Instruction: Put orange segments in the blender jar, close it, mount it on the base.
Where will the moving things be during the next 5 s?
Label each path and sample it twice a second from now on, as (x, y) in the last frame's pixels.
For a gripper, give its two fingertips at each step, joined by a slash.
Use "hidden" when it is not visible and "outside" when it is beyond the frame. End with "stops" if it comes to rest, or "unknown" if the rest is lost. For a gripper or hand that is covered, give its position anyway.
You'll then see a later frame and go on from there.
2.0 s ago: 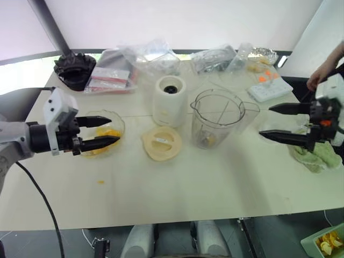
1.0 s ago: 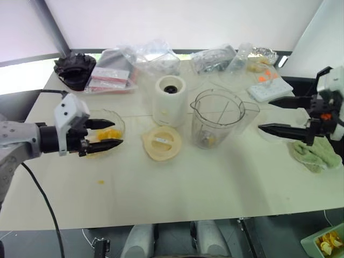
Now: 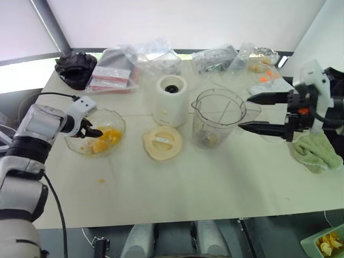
orange segment: (110, 132) (110, 132) (110, 132) (110, 132) (110, 132) (110, 132) (110, 132) (106, 126) (104, 112) (105, 114) (106, 111)
left gripper: (93, 125)/(103, 134) (104, 130)/(114, 138) (107, 129)/(117, 137) (108, 128)/(118, 136) (110, 128)/(119, 135) (113, 129)/(118, 134) (112, 130)/(115, 133) (104, 120)/(106, 122) (105, 108)/(107, 110) (106, 111)/(109, 113) (108, 108)/(110, 111)
right gripper: (247, 99)/(238, 125) (246, 100)/(236, 125) (247, 101)/(237, 125) (247, 102)/(237, 127) (247, 102)/(237, 127) (248, 102)/(238, 126) (247, 100)/(236, 125) (244, 99)/(234, 124) (243, 99)/(233, 124) stops

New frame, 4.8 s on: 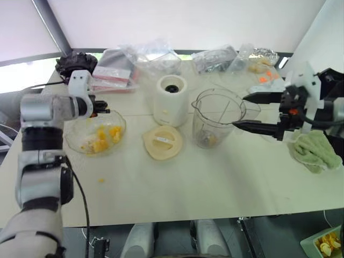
orange segment: (104, 106) (110, 120) (114, 129) (117, 134) (118, 133) (117, 130) (111, 120) (118, 89) (179, 87) (224, 92) (216, 113)
left gripper: (105, 103)/(107, 105) (111, 116)/(113, 119) (115, 125)/(120, 129) (118, 129)/(125, 134) (119, 130)/(124, 133) (116, 128)/(119, 130) (111, 119)/(113, 120) (119, 85)/(121, 87) (184, 82)/(186, 84) (230, 87)/(233, 90) (231, 88)/(240, 97)
right gripper: (242, 98)/(232, 123) (239, 101)/(229, 125) (238, 103)/(228, 127) (238, 103)/(228, 127) (241, 102)/(230, 127) (241, 103)/(230, 127) (239, 104)/(228, 128) (237, 104)/(226, 128) (254, 117)/(235, 137) (269, 129)/(243, 147) (275, 136)/(248, 152)

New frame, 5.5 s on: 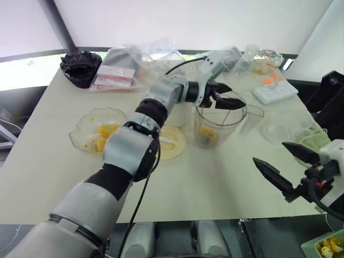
translucent measuring cup: (285, 127) (284, 126) (287, 128) (289, 129) (284, 126) (282, 125) (282, 125) (281, 124) (284, 124) (284, 124) (278, 118)
left gripper: (232, 90)/(246, 104) (198, 83)/(210, 98) (164, 107)/(175, 124) (162, 141)/(173, 161) (165, 140)/(176, 160) (165, 141)/(176, 162) (165, 141)/(175, 162) (165, 141)/(176, 162) (167, 141)/(178, 162) stops
right gripper: (282, 143)/(253, 157) (290, 147)/(260, 159) (304, 151)/(272, 157) (318, 145)/(294, 146) (324, 135)/(303, 139) (321, 130)/(300, 133) (318, 128)/(298, 131) (315, 125)/(296, 129) (310, 123)/(302, 125) (308, 123)/(303, 125) (299, 122)/(294, 123)

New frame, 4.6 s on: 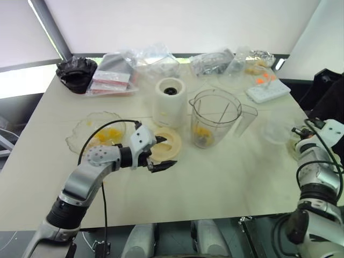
translucent measuring cup: (283, 124) (276, 116) (285, 99) (288, 79) (275, 71) (264, 72) (260, 77) (257, 81) (263, 73) (281, 92) (284, 119)
left gripper: (167, 139)/(178, 161) (168, 140)/(178, 162) (170, 139)/(180, 161) (172, 133)/(183, 153) (169, 123)/(182, 141) (170, 120)/(183, 138) stops
right gripper: (307, 123)/(303, 125) (297, 121)/(292, 123) (311, 104)/(307, 105) (320, 76)/(316, 78) (307, 57)/(303, 60) (297, 51)/(293, 55) (290, 55)/(286, 59) (286, 57)/(282, 61) (294, 55)/(289, 58) (308, 87)/(303, 89) (306, 121)/(301, 123)

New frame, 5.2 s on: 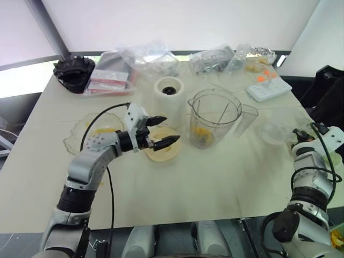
cream blender lid: (163, 144) (163, 144) (163, 144) (163, 144) (165, 143) (166, 143) (168, 143) (169, 134) (168, 122) (162, 119) (160, 116)
left gripper: (167, 118)/(180, 137) (166, 120)/(180, 139) (163, 123)/(174, 142) (159, 128)/(166, 147) (161, 131)/(166, 147) (164, 134)/(166, 146) (171, 136)/(172, 143) (170, 127)/(173, 134) (166, 115)/(171, 122) (160, 111)/(164, 119) (159, 108)/(163, 116)
right gripper: (301, 129)/(296, 130) (308, 131)/(294, 132) (318, 141)/(291, 139) (313, 150)/(282, 148) (300, 148)/(270, 154) (286, 147)/(259, 159) (283, 142)/(255, 152) (272, 137)/(245, 140) (265, 129)/(240, 130) (262, 119)/(240, 120) (253, 115)/(236, 116)

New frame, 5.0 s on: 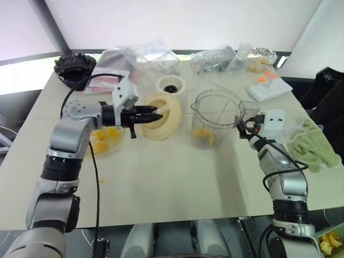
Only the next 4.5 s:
orange segment: (204, 134) (194, 138) (183, 144) (181, 147) (182, 148) (184, 148) (187, 148) (186, 148) (187, 144) (189, 140)
clear blender jar: (217, 118) (206, 121) (192, 126) (188, 128) (188, 130) (190, 131) (191, 132) (190, 131) (190, 126) (194, 123)
cream blender lid: (160, 116) (163, 97) (170, 84) (185, 110) (186, 121) (188, 122) (190, 119) (187, 117) (187, 115) (191, 110)
translucent measuring cup: (281, 125) (281, 125) (280, 125) (280, 125) (279, 126) (280, 129) (282, 133) (283, 133) (284, 129) (282, 125)
left gripper: (159, 108)/(163, 116) (162, 88)/(166, 98) (170, 74)/(174, 85) (187, 101)/(188, 111) (190, 114)/(190, 123) (193, 114)/(194, 123) (193, 110)/(196, 117) (189, 104)/(195, 117) (187, 89)/(200, 101) (144, 67)/(160, 70)
right gripper: (253, 115)/(236, 116) (234, 117)/(227, 118) (219, 119)/(213, 121) (217, 122)/(211, 124) (216, 124)/(210, 125) (217, 124)/(211, 126) (218, 124)/(213, 125) (217, 121)/(211, 123) (218, 117)/(213, 119) (223, 114)/(218, 116)

